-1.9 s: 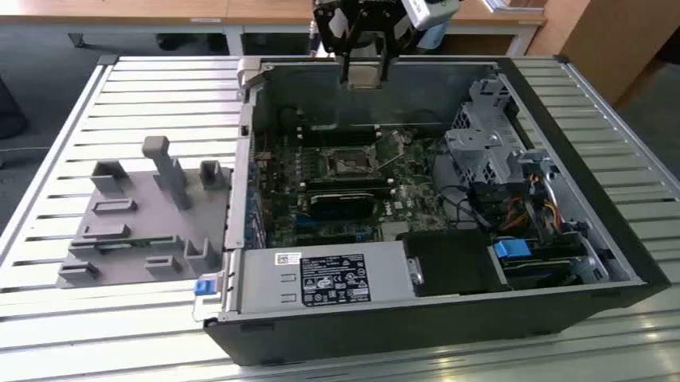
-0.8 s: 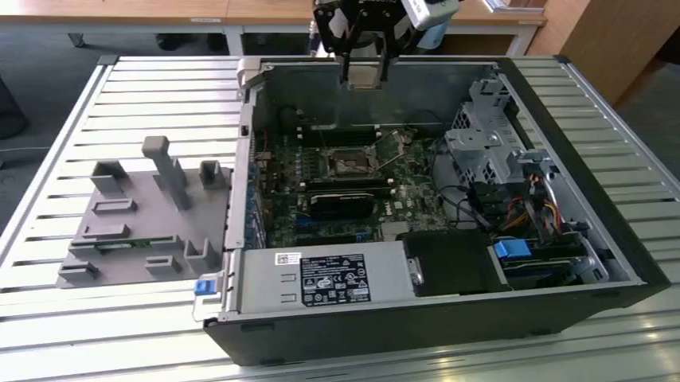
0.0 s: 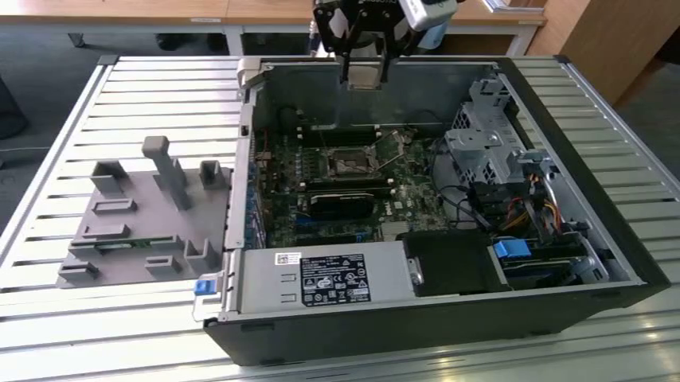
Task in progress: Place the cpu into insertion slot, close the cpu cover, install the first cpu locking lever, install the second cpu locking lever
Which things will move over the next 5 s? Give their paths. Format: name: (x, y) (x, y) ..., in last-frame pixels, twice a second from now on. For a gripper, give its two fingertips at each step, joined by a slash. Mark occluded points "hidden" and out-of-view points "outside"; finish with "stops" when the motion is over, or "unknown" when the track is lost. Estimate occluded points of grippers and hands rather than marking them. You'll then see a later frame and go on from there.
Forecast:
gripper: (377, 89)/(346, 88) (378, 90)/(346, 88) (379, 91)/(347, 88) (379, 92)/(348, 87) (380, 94)/(349, 88) (381, 96)/(350, 88) (381, 98)/(352, 88) (381, 100)/(353, 89) stops

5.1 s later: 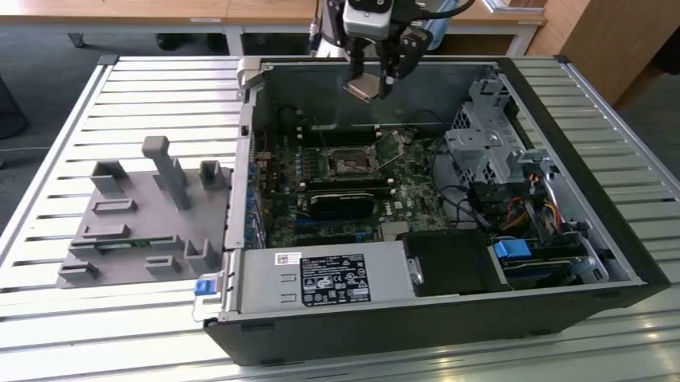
gripper: (381, 105)/(357, 90) (381, 107)/(358, 91) (380, 108)/(360, 91) (380, 109)/(361, 91) (379, 110)/(362, 92) (378, 111)/(363, 92) (377, 113)/(364, 93) (376, 115)/(364, 96) (375, 119)/(365, 99) stops

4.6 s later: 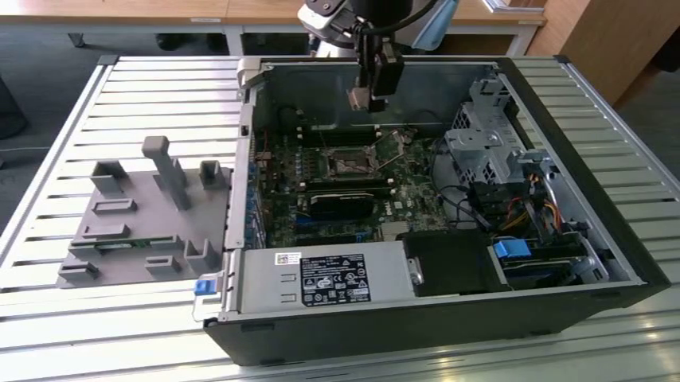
cpu chip: (364, 98) (364, 99) (364, 101) (363, 103) (363, 107) (363, 110) (362, 114) (361, 119) (360, 122) stops
gripper: (373, 120)/(366, 100) (373, 121)/(367, 101) (373, 122)/(367, 102) (372, 126)/(366, 106) (372, 129)/(365, 109) (372, 132)/(365, 111) (371, 136)/(364, 116) (370, 140)/(364, 120) (369, 143)/(363, 124) stops

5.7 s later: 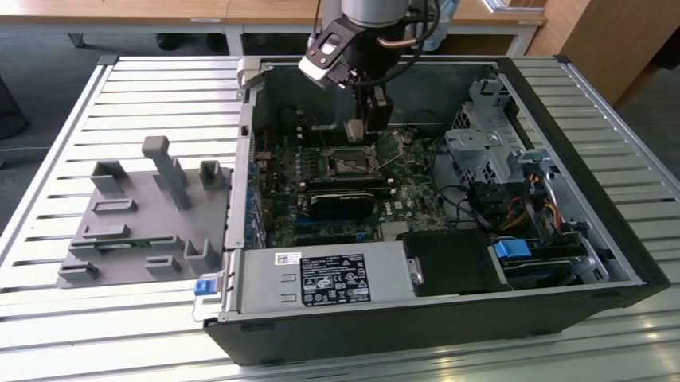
cpu chip: (359, 131) (359, 132) (358, 134) (357, 136) (357, 138) (356, 140) (356, 141) (355, 142) stops
gripper: (368, 150)/(362, 130) (367, 152)/(361, 132) (367, 154)/(361, 134) (366, 156)/(360, 136) (366, 158)/(360, 138) (365, 159)/(359, 140) (364, 160)/(358, 141) (363, 161)/(358, 142) stops

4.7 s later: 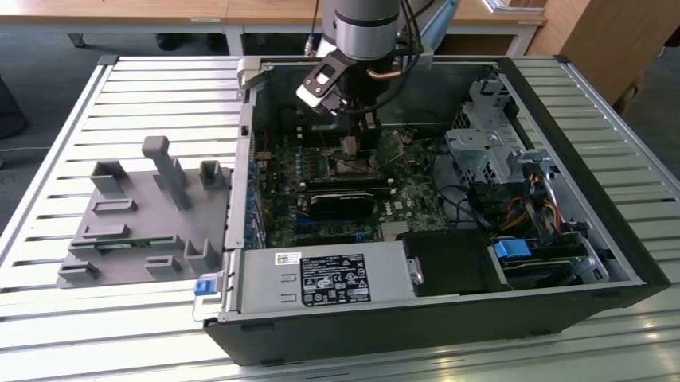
cpu chip: (354, 145) (353, 147) (352, 149) (352, 151) (352, 152) (352, 153) (352, 154) (351, 156) stops
gripper: (361, 165)/(356, 146) (360, 166)/(356, 147) (360, 167)/(355, 149) (359, 169)/(355, 150) (358, 170)/(354, 151) (358, 171)/(354, 152) (358, 172)/(353, 153) (356, 174)/(352, 155) stops

